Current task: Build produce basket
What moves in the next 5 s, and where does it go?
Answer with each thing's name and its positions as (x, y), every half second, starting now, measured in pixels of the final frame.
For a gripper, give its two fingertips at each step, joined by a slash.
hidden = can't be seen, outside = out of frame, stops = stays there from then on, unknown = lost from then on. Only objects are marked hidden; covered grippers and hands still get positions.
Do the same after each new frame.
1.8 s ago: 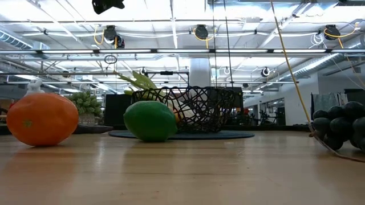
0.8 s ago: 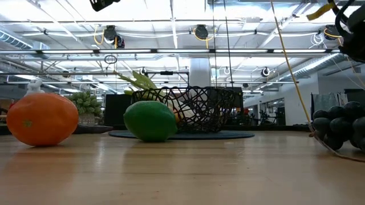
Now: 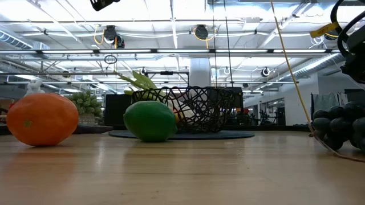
yellow pear: hidden hidden hidden (364, 102) (359, 59) (267, 26) (216, 7) (203, 6) (203, 16) (204, 22) (204, 22)
bunch of dark grapes: (346, 127) (346, 127) (338, 126) (331, 126) (337, 128) stops
robot's left gripper: (118, 1)/outside (118, 1)/outside (118, 1)/outside (119, 1)/outside outside outside outside outside stops
robot's right gripper: outside outside (363, 86)/outside (361, 86)/outside (347, 45)/outside (253, 14)/(270, 43) outside/(222, 22) outside/(214, 17) (211, 2)/(214, 22) (210, 9)/(216, 23) (211, 8)/(215, 27)

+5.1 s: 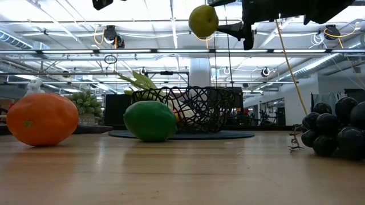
yellow pear: (204, 21) (203, 18) (203, 24) (205, 30) (211, 55) (206, 71) (195, 80) (206, 108) (209, 114) stops
robot's left gripper: outside (127, 0)/outside (127, 1)/outside (127, 1)/outside (128, 6)/(129, 0) (134, 13)/(136, 8) (140, 12)/(142, 6) (139, 7)/(141, 0) (114, 29)/(117, 23) (95, 66)/(94, 62) (74, 101)/(75, 102)
robot's right gripper: (211, 8)/(215, 27) (212, 9)/(214, 29) (213, 16)/(215, 35) (213, 19)/(217, 38) (214, 42)/(221, 58) (218, 60)/(226, 72) (198, 68)/(207, 78) (197, 66)/(208, 78) (200, 32)/(208, 48) (208, 2)/(216, 26) (210, 8)/(220, 29)

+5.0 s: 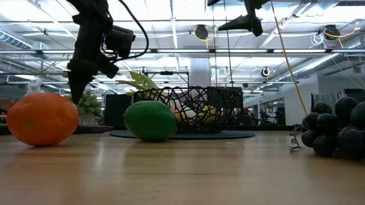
long dark eggplant: (83, 129) (83, 129) (83, 129) (82, 129) (79, 125) (69, 96) (74, 49) hidden hidden hidden (121, 0)
robot's left gripper: (74, 101)/(75, 102) (78, 110)/(76, 112) (78, 119)/(75, 122) (62, 130)/(56, 135) (58, 131)/(53, 132) (43, 105)/(41, 103) (56, 70)/(61, 60) (113, 0)/outside outside outside outside
robot's right gripper: (210, 8)/(220, 29) (208, 7)/(217, 27) outside/(216, 20) outside/(215, 16) outside/(215, 13) outside/(215, 13) outside/(216, 15) outside/(216, 15) stops

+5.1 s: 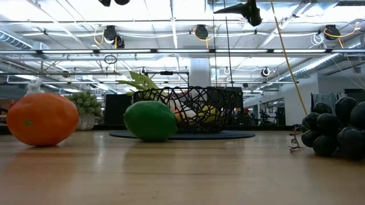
long dark eggplant: (121, 0) (114, 0) (97, 0) hidden (131, 2) (157, 24) (169, 53) (164, 73) (165, 91) (174, 115) (176, 118)
robot's left gripper: outside outside outside outside outside (168, 28)/(171, 21) (170, 64)/(170, 61) (160, 87)/(160, 86) (151, 92)/(152, 91) (152, 74)/(155, 70) (130, 32)/(134, 22)
robot's right gripper: outside/(216, 13) outside/(215, 13) outside/(215, 13) outside/(214, 6) outside/(214, 13) outside/(215, 21) (209, 8)/(219, 28) (209, 5)/(218, 26) outside/(218, 20) outside/(228, 2) outside/(241, 13)

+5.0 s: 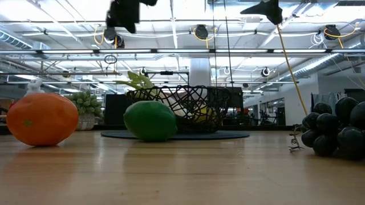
robot's left gripper: (134, 34)/(137, 25) (78, 38)/(79, 25) outside outside outside outside outside outside outside (1, 4)/outside outside

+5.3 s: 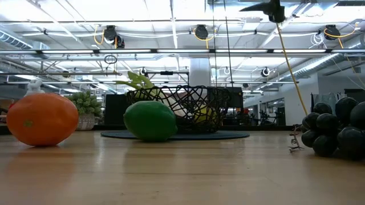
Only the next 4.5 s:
robot's right gripper: outside/(239, 11) outside outside outside outside outside outside outside outside/(230, 1) outside

